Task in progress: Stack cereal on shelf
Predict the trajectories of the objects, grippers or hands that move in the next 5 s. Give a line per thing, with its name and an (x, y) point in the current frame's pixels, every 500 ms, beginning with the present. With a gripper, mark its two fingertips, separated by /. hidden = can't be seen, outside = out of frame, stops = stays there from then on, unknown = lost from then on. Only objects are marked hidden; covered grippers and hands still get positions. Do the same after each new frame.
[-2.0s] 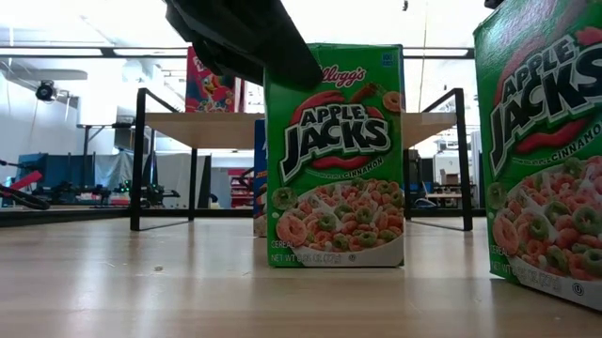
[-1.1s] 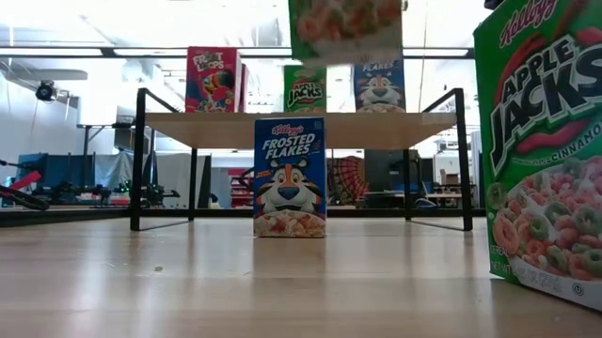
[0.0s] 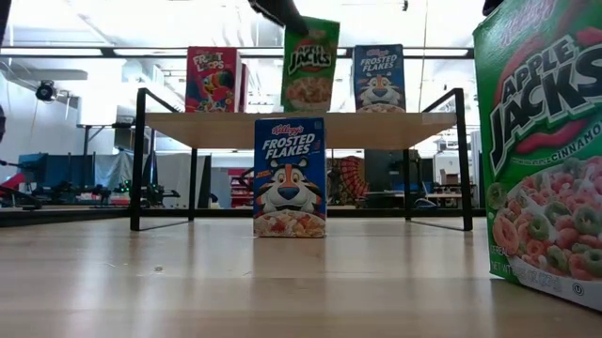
green Apple Jacks cereal box: (310, 65) (313, 75) (312, 81) (312, 82) stops
robot's left gripper: (305, 33)/(305, 30) (305, 51)/(308, 47) (304, 55)/(308, 50) (302, 53)/(305, 49) (288, 33)/(291, 32) (303, 22)/(306, 17) (305, 66)/(305, 67) (297, 84)/(297, 84) (293, 88)/(293, 88) (290, 92)/(290, 92) (294, 88)/(294, 88)

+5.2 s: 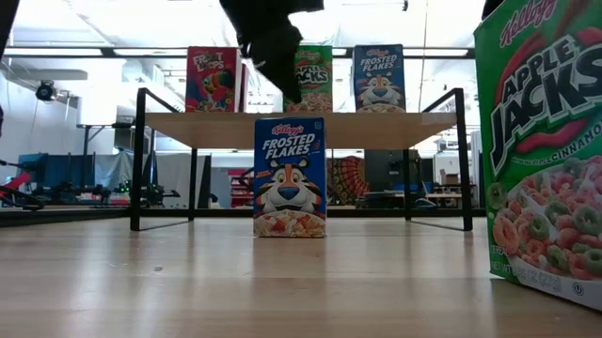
robot's left gripper: (300, 96)/(300, 96) (299, 103)/(299, 103) (303, 105)/(303, 105) (306, 105)/(306, 105) (307, 78)/(307, 78) outside outside outside (112, 36)/(112, 27) outside outside

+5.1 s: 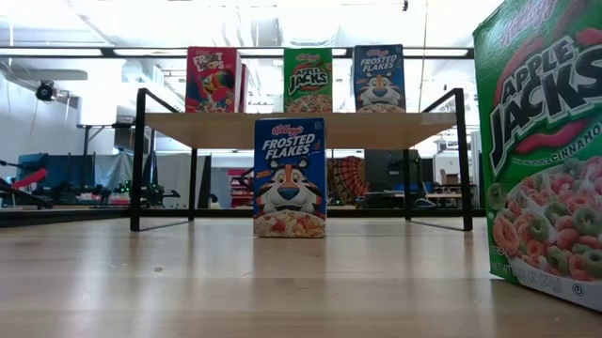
red Froot Loops cereal box: hidden hidden hidden hidden (52, 91) (181, 26) (193, 30) (194, 41) (200, 50) (203, 53) (205, 57)
robot's left gripper: outside outside outside outside outside outside outside (200, 10)/(189, 4) (205, 22)/(195, 16) (208, 24)/(199, 18) (208, 36)/(198, 31)

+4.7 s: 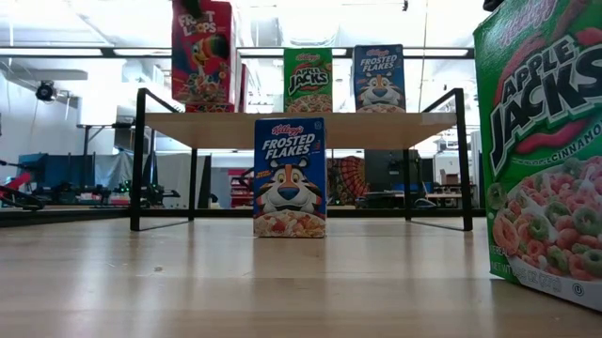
red Froot Loops cereal box: (204, 53) (205, 60) (206, 63) (206, 68) stops
robot's left gripper: (209, 24)/(200, 18) (209, 34)/(200, 29) (208, 36)/(200, 31) (212, 36)/(202, 33) (213, 34)/(202, 31) (208, 28)/(196, 24) outside outside (226, 25)/(225, 27) (234, 58)/(234, 58) (222, 69)/(222, 69)

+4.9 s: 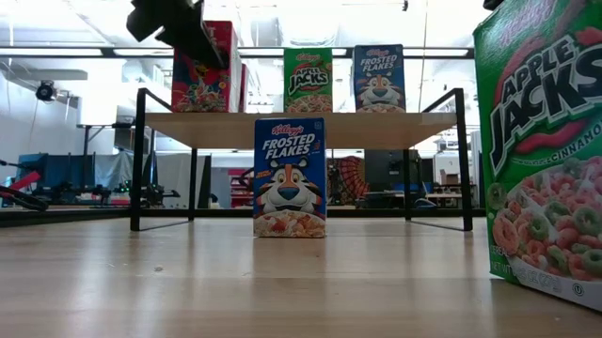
robot's left gripper: (224, 67)/(224, 67) (219, 72)/(219, 72) (217, 63)/(217, 63) outside outside outside outside outside outside stops

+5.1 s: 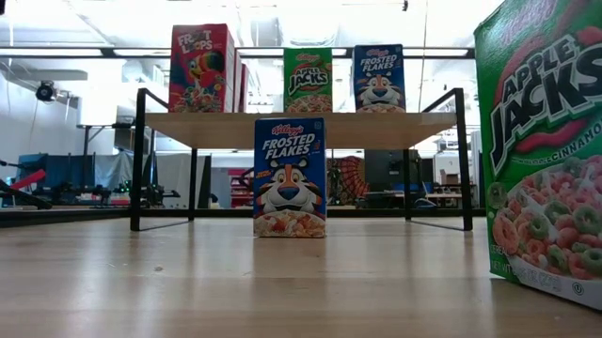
green Apple Jacks cereal box: (549, 148) (550, 149) (556, 144) (551, 140) (411, 65) (328, 26) (330, 39) (332, 52) (330, 54) (327, 56) (322, 57)
robot's right gripper: outside outside/(587, 23) (527, 41)/outside (538, 46)/(597, 64) outside outside (326, 5)/(329, 17) (327, 9)/(327, 20) (325, 14)/(325, 24) (323, 18)/(324, 26) (317, 19)/(319, 28)

